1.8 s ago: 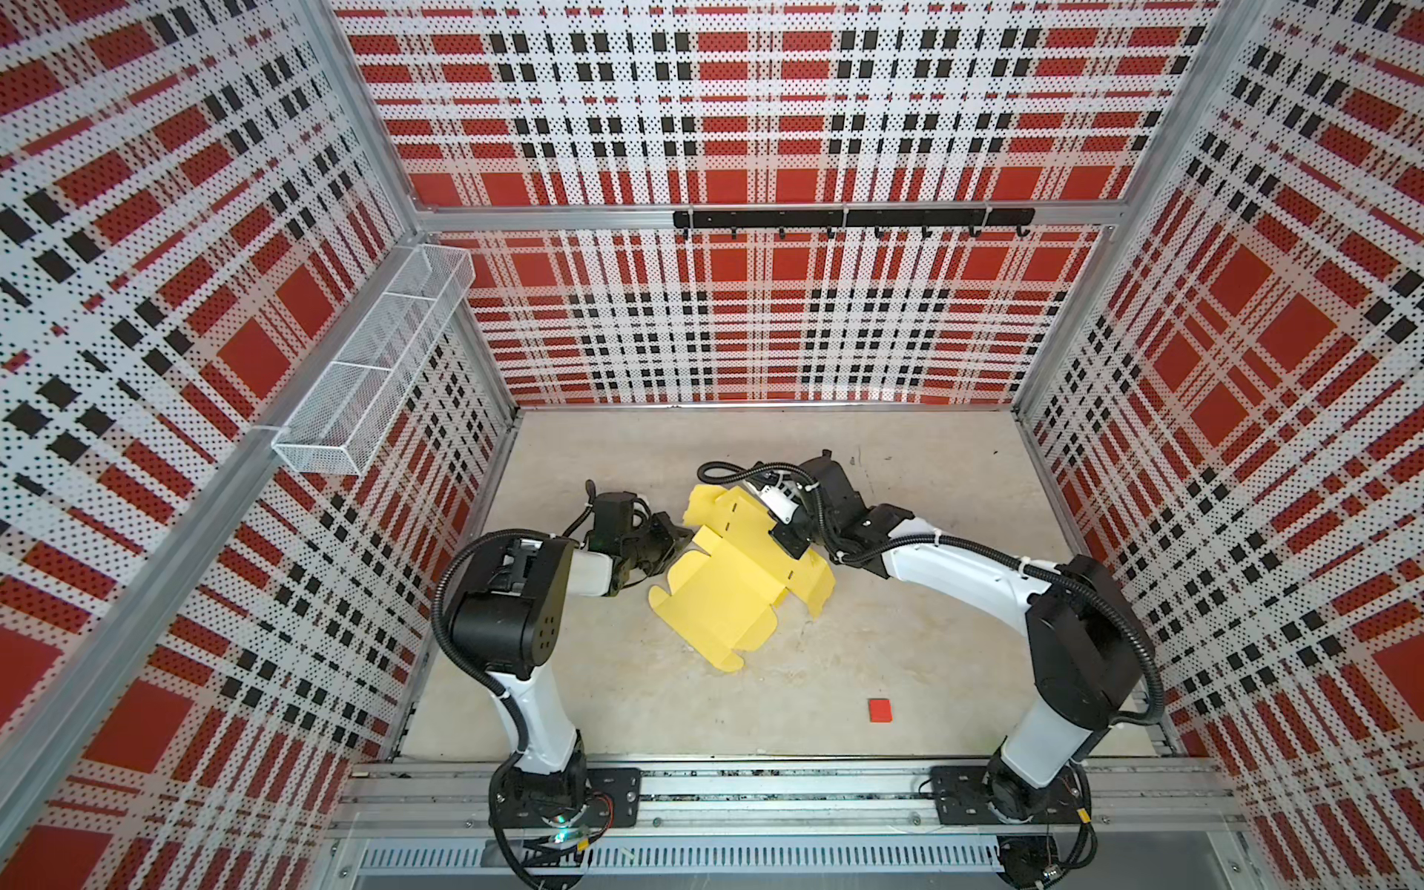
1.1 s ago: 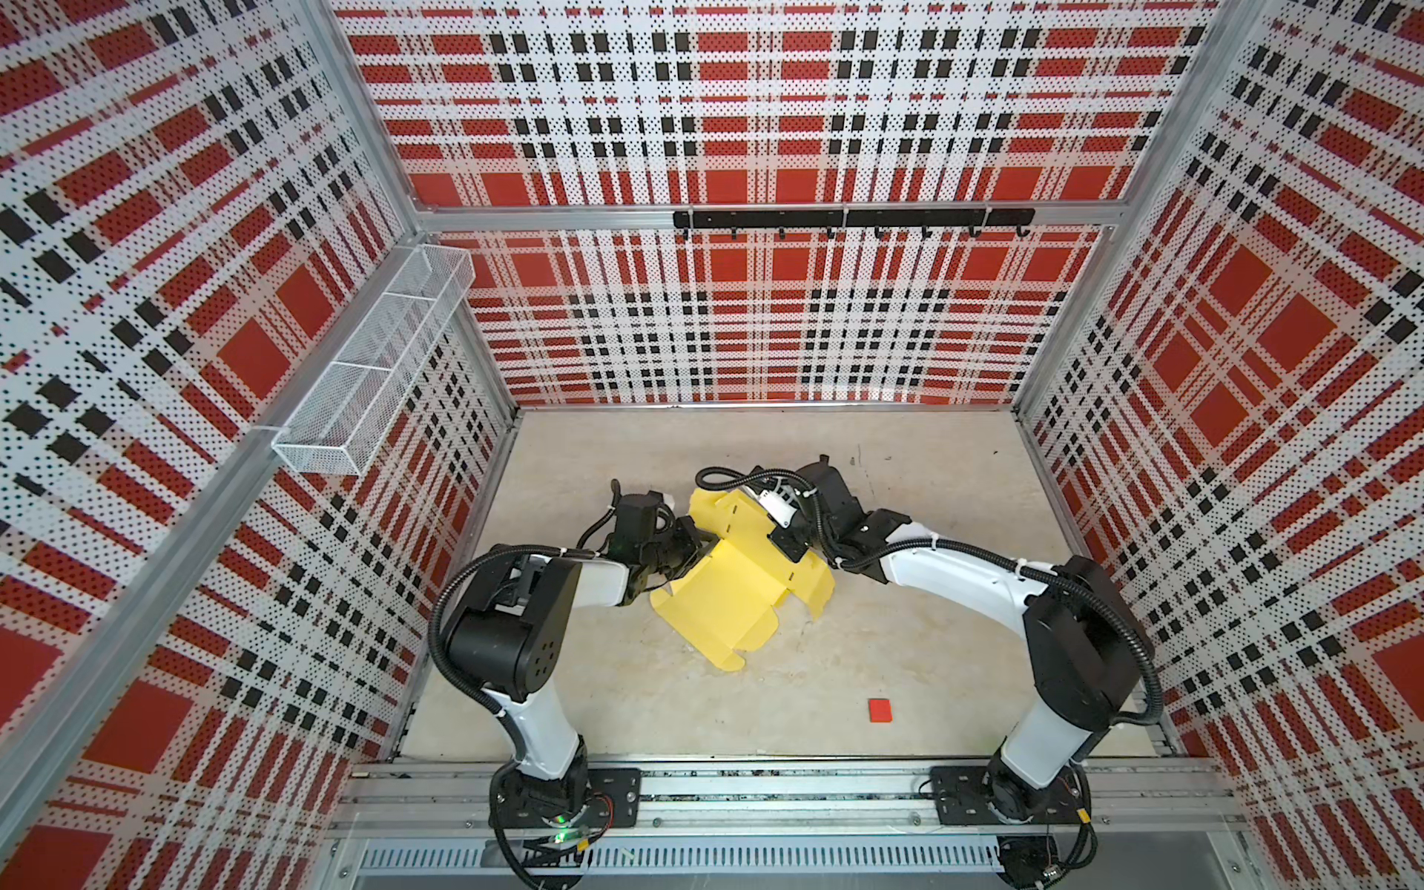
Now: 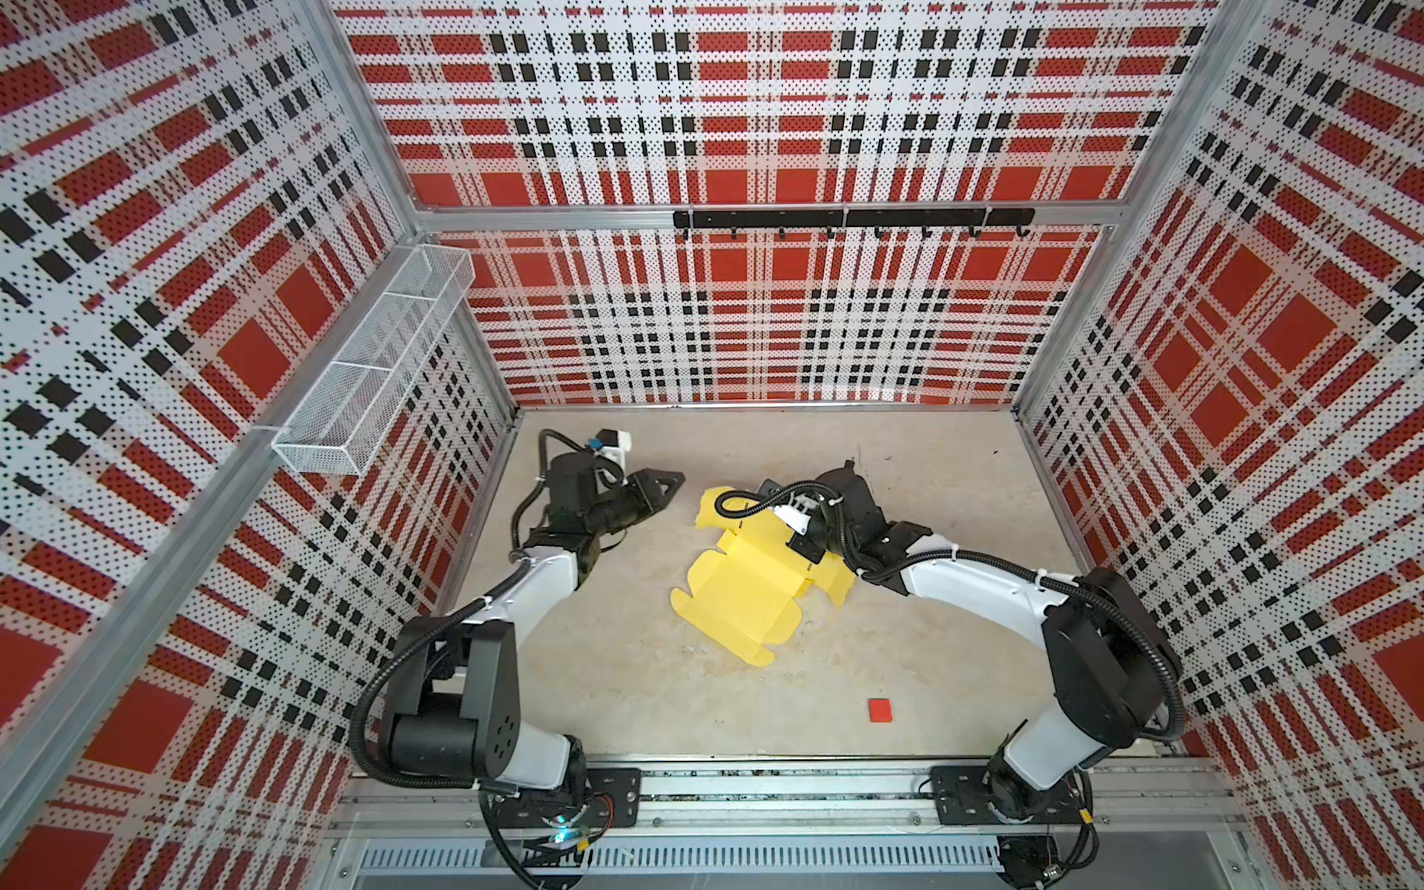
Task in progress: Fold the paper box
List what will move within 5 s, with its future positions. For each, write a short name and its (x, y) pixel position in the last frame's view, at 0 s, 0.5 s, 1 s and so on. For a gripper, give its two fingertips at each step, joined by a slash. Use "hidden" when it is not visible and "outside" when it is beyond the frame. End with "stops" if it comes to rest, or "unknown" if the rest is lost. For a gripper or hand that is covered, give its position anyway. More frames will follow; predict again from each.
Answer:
yellow paper box: (756, 572) (759, 578) (766, 591) (772, 604) (770, 614) (777, 619) (779, 619) (785, 621) (792, 623) (801, 619) (803, 615)
left gripper: (685, 476)/(679, 485) (659, 467)/(674, 481) (670, 516)/(679, 525) (681, 561)/(684, 567) (686, 560)/(691, 566) (671, 544)/(676, 551) (694, 563)/(696, 572) (719, 572)/(721, 583) (739, 576)/(739, 585) (759, 572)/(756, 581) (768, 574)/(766, 583)

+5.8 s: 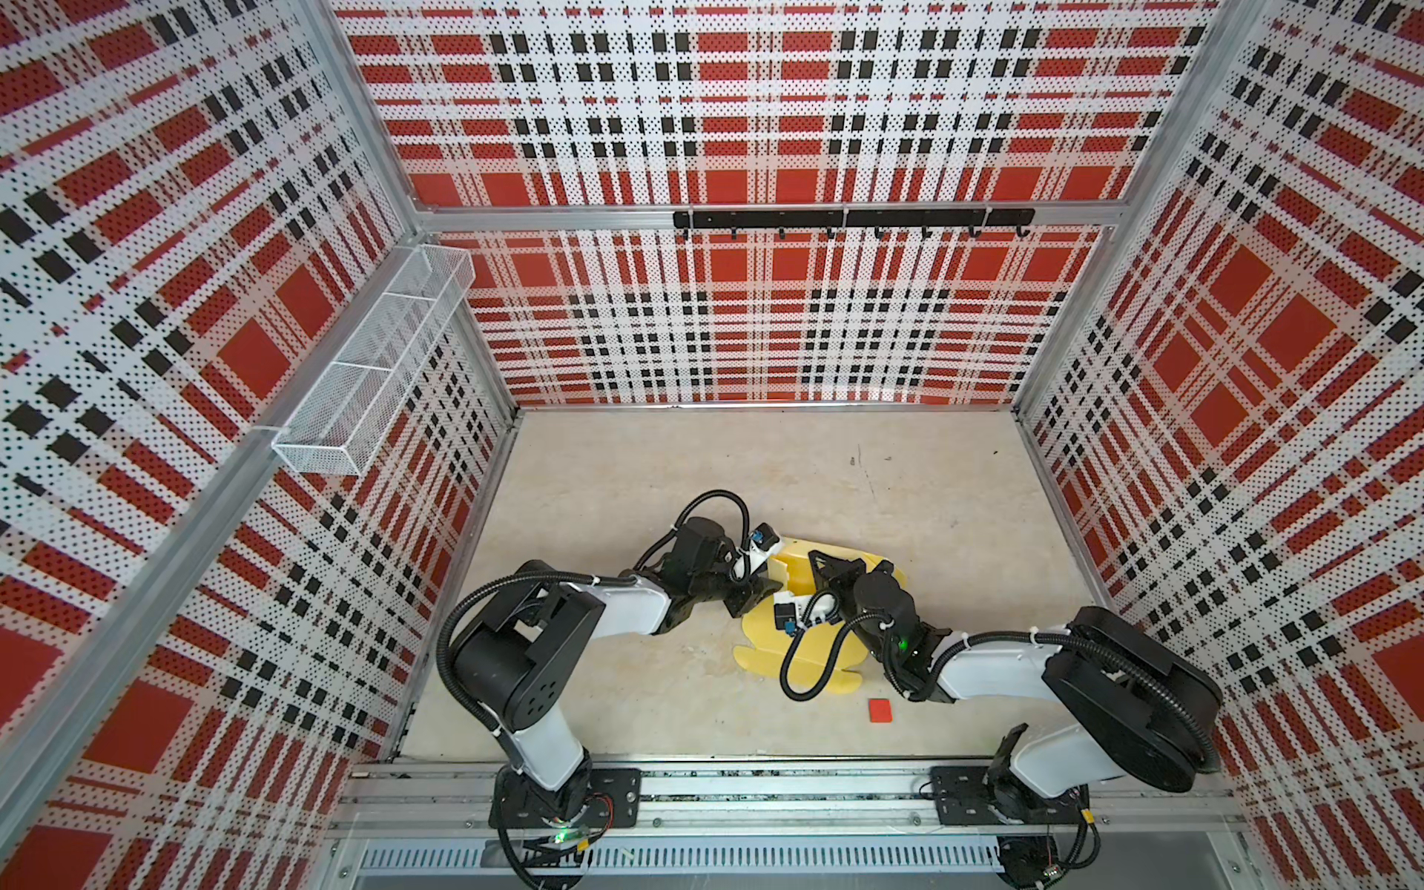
yellow paper box: (808, 612) (805, 615) (801, 617) (799, 619) (800, 620) (802, 623) (802, 625) (798, 625) (790, 627) (770, 619) (772, 613)
right gripper: (810, 552)/(812, 563) (810, 557)/(812, 567) (808, 562)/(810, 572) (794, 567)/(794, 592) (805, 542)/(818, 570) (801, 531)/(822, 557) (785, 538)/(806, 560) stops

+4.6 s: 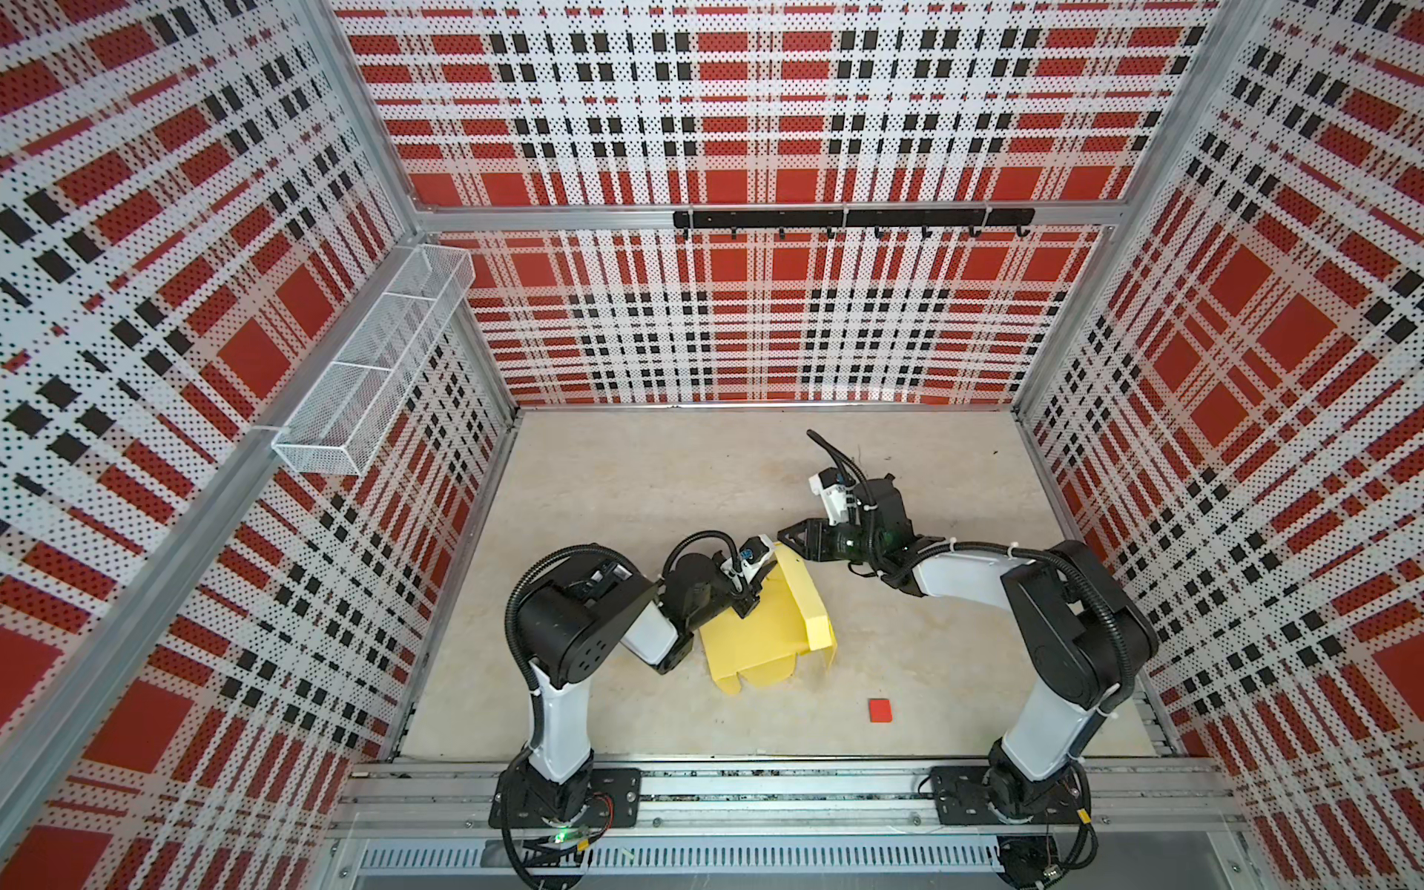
yellow paper box: (765, 616) (774, 612) (793, 616) (801, 620) (803, 621) (803, 621) (803, 621) (799, 619) (801, 619) (803, 615) (786, 583)
left gripper: (774, 565)/(770, 572) (783, 561)/(779, 570) (787, 561)/(783, 570) (794, 565)/(789, 574) (796, 567)/(792, 576) (796, 568)/(792, 577) (794, 571)/(790, 578) (792, 564)/(788, 573) (792, 561)/(788, 570) (796, 559)/(791, 568) (782, 524)/(778, 533)
right gripper: (779, 534)/(799, 554) (785, 530)/(803, 552) (790, 530)/(807, 554) (796, 532)/(810, 556) (798, 532)/(812, 556) (797, 532)/(812, 556) (788, 536)/(810, 556) (793, 532)/(812, 556) (796, 532)/(814, 556) (800, 526)/(818, 551) (844, 523)/(855, 552)

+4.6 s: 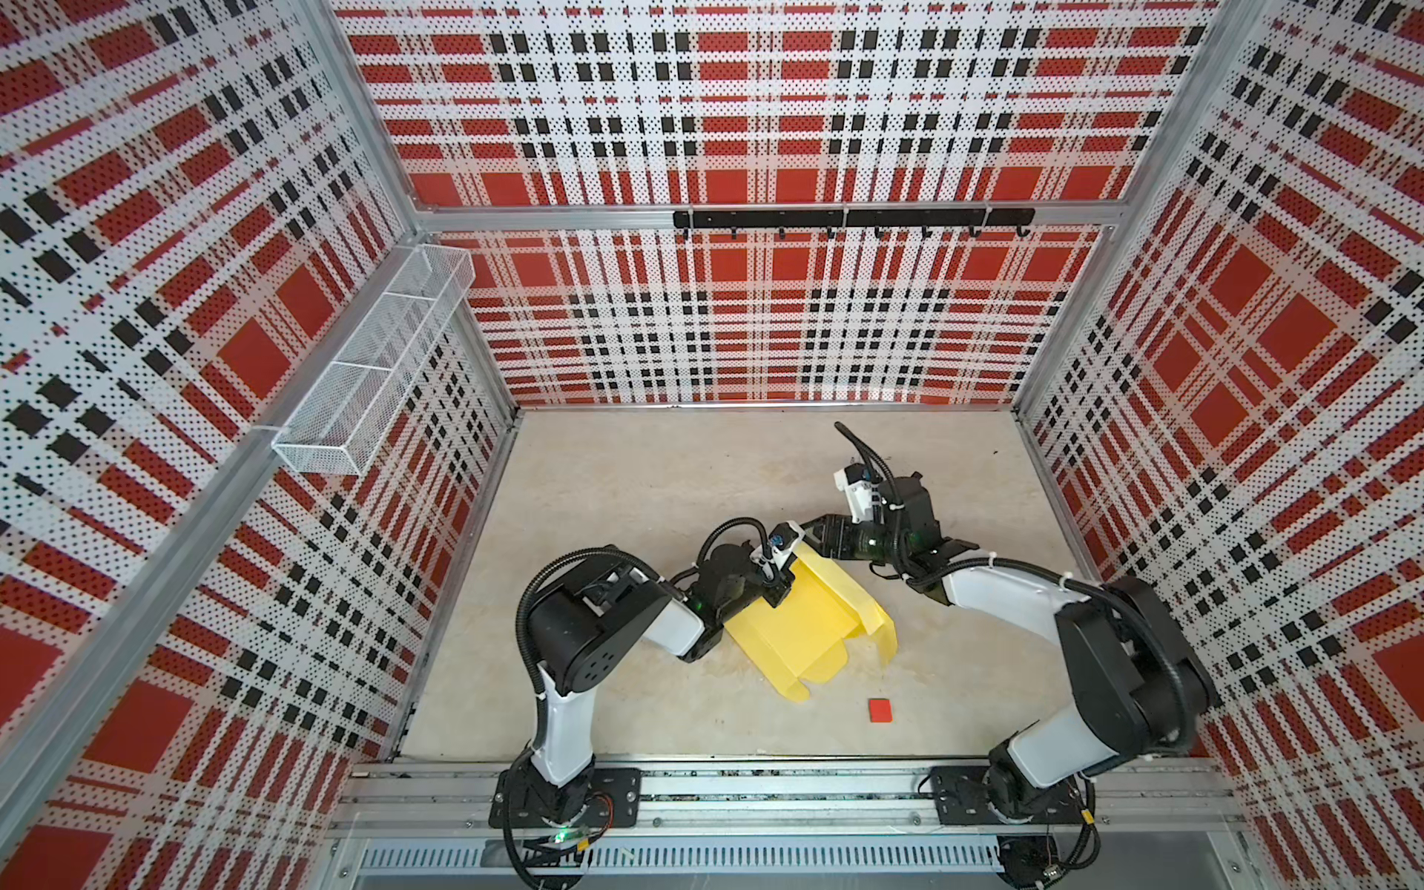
yellow paper box: (803, 614) (782, 575) (761, 535) (748, 510) (712, 552) (699, 583) (706, 599) (709, 603) (707, 605) (706, 601) (712, 588)
left gripper: (797, 558)/(792, 567) (778, 516)/(774, 525) (760, 474)/(756, 482) (768, 454)/(763, 463) (768, 507)/(759, 512) (761, 556)/(752, 558) (762, 591)/(753, 595) (765, 598)/(756, 603) (766, 605)/(755, 611) (788, 592)/(765, 604) (834, 540)/(807, 553)
right gripper: (801, 525)/(819, 550) (855, 523)/(864, 553) (908, 521)/(910, 556) (939, 536)/(934, 572) (959, 552)/(948, 587) (968, 558)/(957, 596) (971, 559)/(959, 597) (972, 561)/(961, 599) (970, 561)/(957, 599) (959, 561)/(948, 599) (946, 561)/(937, 599)

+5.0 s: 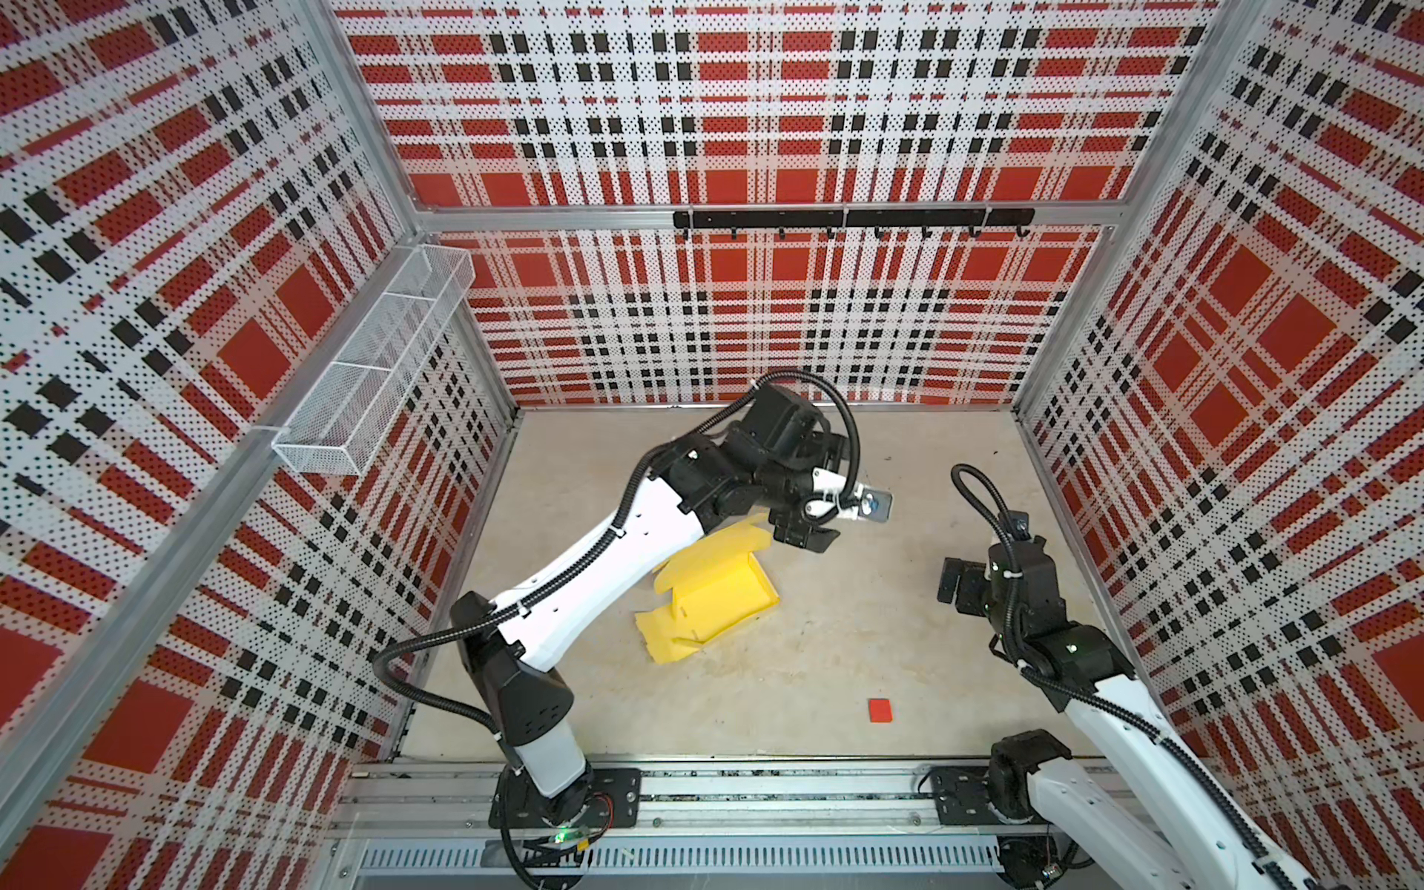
yellow paper box: (712, 587) (712, 587) (712, 587) (712, 587) (712, 587) (711, 587) (714, 583) (758, 553) (829, 519) (858, 494) (847, 494)
left gripper: (837, 536)/(810, 550) (780, 470)/(753, 489) (691, 445)/(676, 471) (638, 449)/(629, 471) (618, 448)/(611, 470) (612, 448)/(607, 469) (610, 450)/(606, 470) (623, 456)/(618, 476) (670, 474)/(664, 492) (742, 496)/(739, 507) (764, 502)/(760, 514)
right gripper: (946, 561)/(937, 599) (900, 557)/(901, 595) (821, 570)/(831, 608) (768, 574)/(781, 608) (751, 574)/(765, 606) (748, 574)/(758, 597) (752, 576)/(758, 587) (798, 564)/(802, 575) (869, 543)/(871, 555) (898, 525)/(897, 538) (886, 523)/(888, 534)

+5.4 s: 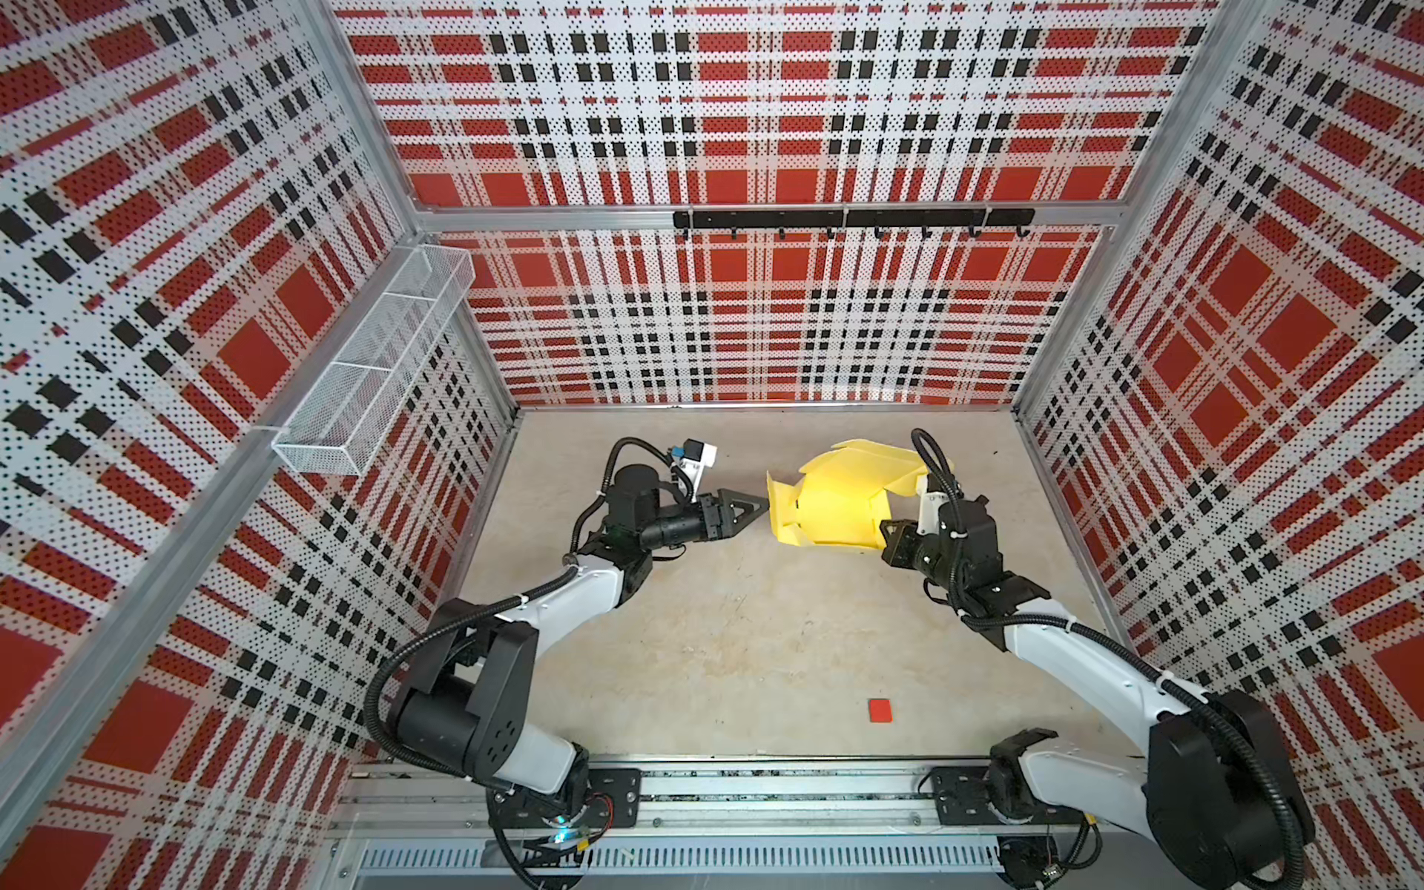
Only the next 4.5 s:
yellow paper box: (846, 496) (839, 500) (832, 503) (821, 505) (811, 507) (805, 510) (804, 516) stops
left gripper: (768, 501)/(763, 512) (769, 506)/(766, 517) (771, 511)/(768, 522) (772, 516)/(770, 526) (774, 523)/(770, 533) (775, 530)/(770, 539) (775, 535)/(771, 546) (776, 540)/(772, 553) stops
right gripper: (879, 525)/(881, 536) (873, 528)/(873, 539) (867, 530)/(865, 541) (858, 532)/(856, 543) (841, 533)/(840, 544) (826, 535)/(827, 546) (814, 537)/(816, 547) (801, 539)/(805, 549) stops

